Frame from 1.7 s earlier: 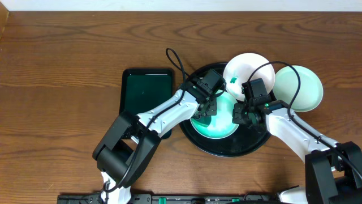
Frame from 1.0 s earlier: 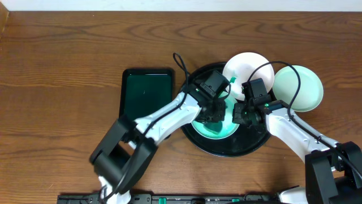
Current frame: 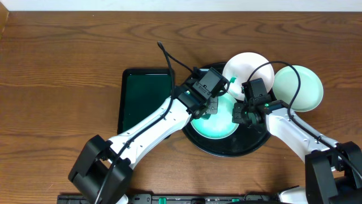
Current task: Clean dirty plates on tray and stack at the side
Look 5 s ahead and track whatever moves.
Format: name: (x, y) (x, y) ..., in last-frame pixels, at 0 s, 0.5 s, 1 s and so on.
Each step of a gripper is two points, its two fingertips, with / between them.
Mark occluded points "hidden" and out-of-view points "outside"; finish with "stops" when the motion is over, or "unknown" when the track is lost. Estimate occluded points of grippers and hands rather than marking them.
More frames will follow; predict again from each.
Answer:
green sponge: (208, 107) (207, 111) (207, 113) (207, 112) (208, 112) (210, 117) (211, 111) (169, 99) (145, 101) (140, 111) (140, 111)
robot's left gripper: (203, 100)/(205, 100) (203, 105)/(205, 105) (206, 110)/(207, 110) (218, 104)/(219, 104) (206, 107)/(207, 108) (209, 115)/(210, 115) (219, 110)/(220, 111) (166, 92)/(167, 92) (139, 99)/(140, 99) (133, 108)/(144, 106) (105, 85)/(121, 79)

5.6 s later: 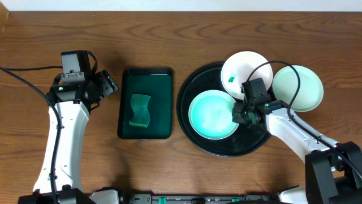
mint green plate: (214, 114) (214, 114) (214, 114) (214, 114) (213, 113) (212, 112) (211, 106) (192, 91) (162, 94) (152, 85) (145, 73)
robot's right gripper: (236, 114)/(241, 115) (238, 115)/(238, 115) (238, 115)/(238, 115) (238, 115)/(238, 115) (238, 115)/(238, 115) (236, 111)/(236, 111) (236, 105)/(236, 105) (218, 87)/(218, 87) (186, 89)/(186, 89) (179, 75)/(179, 75) (165, 60)/(165, 60)

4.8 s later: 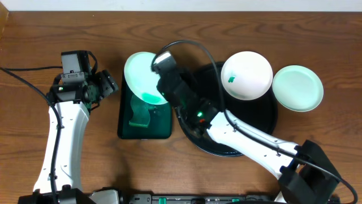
mint green plate: (148, 78) (140, 61) (140, 62) (140, 63) (142, 64) (149, 70) (156, 76) (209, 74) (292, 66) (316, 82) (301, 87)
robot's right gripper: (170, 66)/(170, 66) (156, 56)/(156, 56) (154, 57)/(154, 57) (154, 57)/(154, 57) (155, 58)/(155, 58) (155, 63)/(155, 63) (177, 69)/(177, 69) (226, 53)/(226, 53) (326, 70)/(326, 70) (341, 96)/(341, 96) (319, 92)/(327, 100)

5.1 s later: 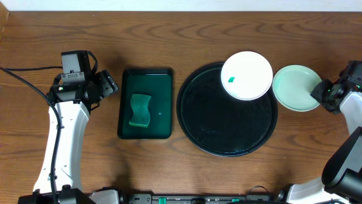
white plate with green stain: (247, 75) (247, 75) (247, 75) (246, 76) (246, 76) (245, 78) (239, 85) (224, 100) (218, 104) (218, 104) (220, 102)
robot's right gripper: (314, 91)/(323, 99) (275, 65)/(291, 65) (266, 67)/(280, 65) (271, 73)/(272, 73) (268, 73)/(274, 72) (268, 73)/(268, 73) (267, 73)/(267, 73) (244, 89)/(244, 89) (237, 91)/(242, 89) (237, 95)/(243, 94) (238, 95)/(238, 95)

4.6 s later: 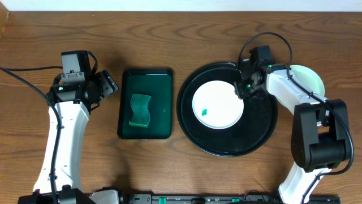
white plate with green stain: (218, 104) (221, 102) (227, 100) (226, 101) (224, 102) (222, 103) stops
robot's left gripper: (88, 94)/(109, 82) (88, 94)/(109, 82) (88, 94)/(109, 82) (88, 94)/(109, 82) (88, 94)/(109, 82) (88, 93)/(109, 81) (98, 113)/(118, 101) (104, 118)/(116, 111) (105, 121)/(118, 114) (105, 121)/(117, 114) (117, 114)/(129, 110)
robot's right gripper: (236, 92)/(241, 90) (241, 95)/(241, 95) (253, 97)/(253, 97) (250, 103)/(250, 103) (243, 104)/(248, 104) (241, 103)/(250, 103) (241, 103)/(250, 103) (240, 103)/(250, 103) (239, 100)/(250, 100) (240, 98)/(248, 98) (244, 101)/(245, 101)

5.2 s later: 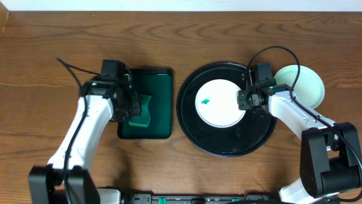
green sponge: (140, 111) (140, 111) (140, 111) (140, 111) (140, 111) (140, 111) (141, 111) (138, 108) (134, 101) (133, 102) (128, 103)
robot's left gripper: (127, 111)/(137, 109) (130, 111)/(139, 109) (132, 107)/(141, 105) (133, 106)/(141, 104) (134, 108)/(142, 106) (136, 110)/(144, 108) (140, 111)/(141, 111) (136, 105)/(137, 104) (131, 100)/(133, 100) (131, 101)/(133, 101) (126, 102)/(127, 102)

